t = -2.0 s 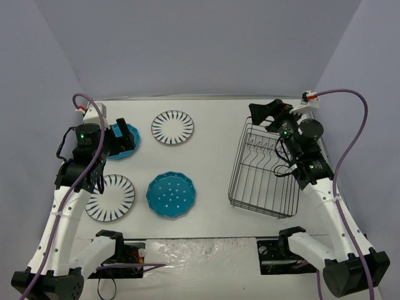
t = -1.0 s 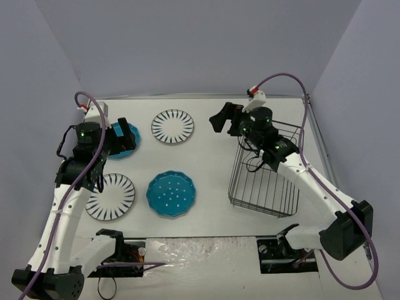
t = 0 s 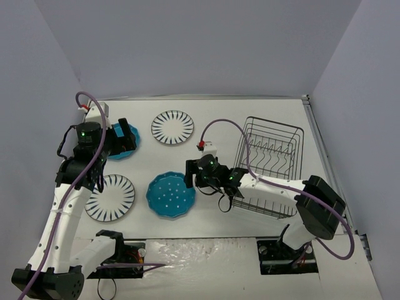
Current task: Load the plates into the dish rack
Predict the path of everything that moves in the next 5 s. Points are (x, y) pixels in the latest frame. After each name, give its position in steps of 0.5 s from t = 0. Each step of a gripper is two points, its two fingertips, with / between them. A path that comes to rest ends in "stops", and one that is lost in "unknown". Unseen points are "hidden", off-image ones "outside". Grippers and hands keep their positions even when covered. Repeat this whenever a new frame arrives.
teal polka-dot plate: (171, 194) (171, 194) (171, 194) (171, 194) (171, 194) (169, 195) (171, 189) (175, 176) (174, 168) (178, 166) (181, 161)
robot's left gripper: (108, 141)/(133, 136) (108, 141)/(133, 136) (108, 141)/(134, 137) (108, 141)/(134, 137) (108, 141)/(134, 137) (109, 141)/(134, 137) (109, 142)/(134, 137) (108, 141)/(134, 137) (123, 160)/(145, 151) (141, 171)/(157, 159) (149, 177)/(161, 165)
robot's right gripper: (185, 180)/(202, 177) (183, 184)/(200, 181) (187, 187)/(199, 185) (188, 188)/(198, 187) (187, 187)/(194, 186) (188, 186)/(191, 185) (190, 176)/(193, 175) (190, 163)/(193, 162) (191, 155)/(194, 154) (195, 153)/(198, 152) (199, 148)/(202, 148)

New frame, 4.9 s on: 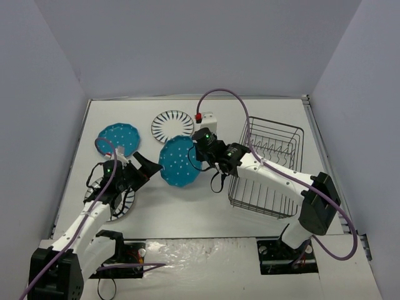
teal polka-dot plate: (181, 161) (181, 159) (181, 159) (183, 158) (184, 149) (181, 148) (184, 150) (184, 149) (185, 145) stops
robot's left gripper: (147, 177)/(160, 165) (156, 173)/(164, 161) (167, 168)/(171, 156) (178, 167)/(180, 155) (177, 155)/(177, 153) (172, 151)/(172, 150) (173, 152)/(174, 150) (173, 150)/(173, 148) (174, 145)/(174, 143) (174, 145)/(174, 143) (169, 144)/(172, 142)
robot's right gripper: (198, 149)/(201, 148) (200, 147)/(203, 146) (200, 146)/(203, 146) (200, 147)/(204, 146) (207, 143)/(210, 142) (197, 139)/(206, 139) (200, 142)/(211, 143) (204, 145)/(213, 147) (196, 144)/(201, 145) (196, 144)/(198, 144) (198, 140)/(201, 140)

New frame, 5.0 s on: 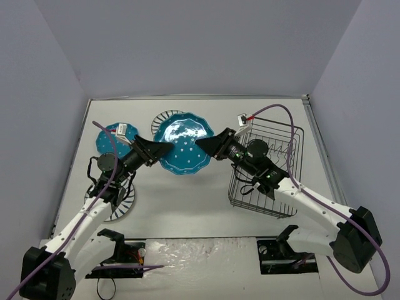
teal polka-dot plate: (184, 144) (195, 148) (203, 150) (235, 134) (279, 139) (298, 142) (296, 144) stops
robot's left gripper: (170, 145)/(172, 143) (165, 146)/(172, 141) (164, 140)/(172, 136) (161, 141)/(170, 138) (155, 146)/(167, 142) (154, 148)/(166, 144) stops
robot's right gripper: (197, 140)/(200, 141) (205, 143)/(210, 144) (211, 146)/(215, 146) (238, 131)/(243, 132) (290, 132)/(297, 135) (310, 138)/(317, 141) (305, 143)/(312, 146) stops

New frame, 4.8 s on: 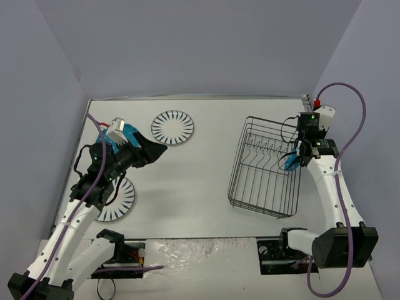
teal polka-dot plate: (299, 146) (296, 146) (290, 149) stops
wire dish rack: (266, 166) (264, 163) (261, 160) stops
robot's left gripper: (152, 150)/(166, 146) (152, 150)/(166, 146) (153, 150)/(166, 145) (153, 150)/(166, 145) (152, 150)/(165, 146) (153, 148)/(166, 142) (152, 135)/(165, 126) (148, 127)/(160, 115) (149, 133)/(160, 121) stops
robot's right gripper: (307, 143)/(313, 145) (303, 142)/(309, 144) (293, 147)/(299, 149) (290, 144)/(303, 149) (288, 139)/(305, 146) (269, 122)/(288, 129) (226, 111)/(243, 115) (208, 108)/(224, 111) (205, 111)/(220, 113) stops

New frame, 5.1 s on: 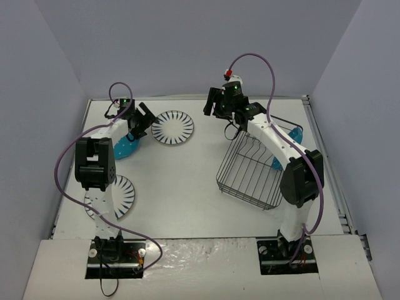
white plate with blue stripes: (173, 127) (173, 127) (173, 127) (173, 127) (174, 127) (175, 126) (177, 125) (179, 124) (177, 122) stops
robot's left gripper: (147, 134)/(159, 122) (148, 135)/(159, 124) (149, 135)/(159, 125) (150, 134)/(161, 125) (154, 134)/(163, 126) (157, 133)/(160, 131) (159, 133)/(160, 132) (162, 133)/(164, 131) (163, 131)/(164, 130) stops
robot's right gripper: (204, 111)/(220, 113) (204, 111)/(220, 113) (204, 111)/(220, 113) (204, 111)/(220, 113) (204, 111)/(220, 113) (205, 112)/(221, 114) (205, 112)/(221, 114) (204, 112)/(220, 114) (203, 113)/(218, 115) (195, 119)/(209, 123) (188, 120)/(200, 127)

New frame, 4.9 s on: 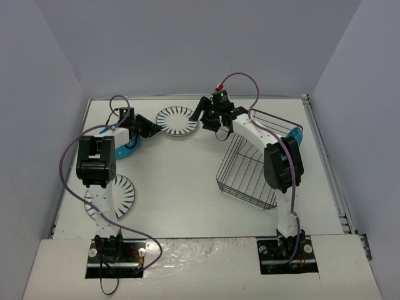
white plate with blue stripes: (177, 121) (177, 120) (177, 120) (176, 122) (175, 121) (174, 121) (172, 119) (171, 110) (184, 108) (205, 99) (257, 101)
robot's left gripper: (161, 129)/(162, 128) (162, 128)/(162, 127) (162, 128)/(163, 127) (160, 129)/(161, 127) (160, 128)/(161, 126) (160, 128)/(161, 126) (159, 130)/(160, 128) (158, 126)/(159, 124) (154, 122)/(158, 116) (153, 125)/(159, 117) (155, 130)/(165, 123)
robot's right gripper: (190, 121)/(203, 127) (180, 123)/(192, 133) (179, 132)/(188, 144) (178, 131)/(185, 144) (174, 127)/(181, 139) (177, 130)/(179, 135) (177, 128)/(179, 131) (177, 118)/(180, 121) (188, 113)/(190, 115) (205, 106)/(209, 107) (259, 108)/(263, 110)

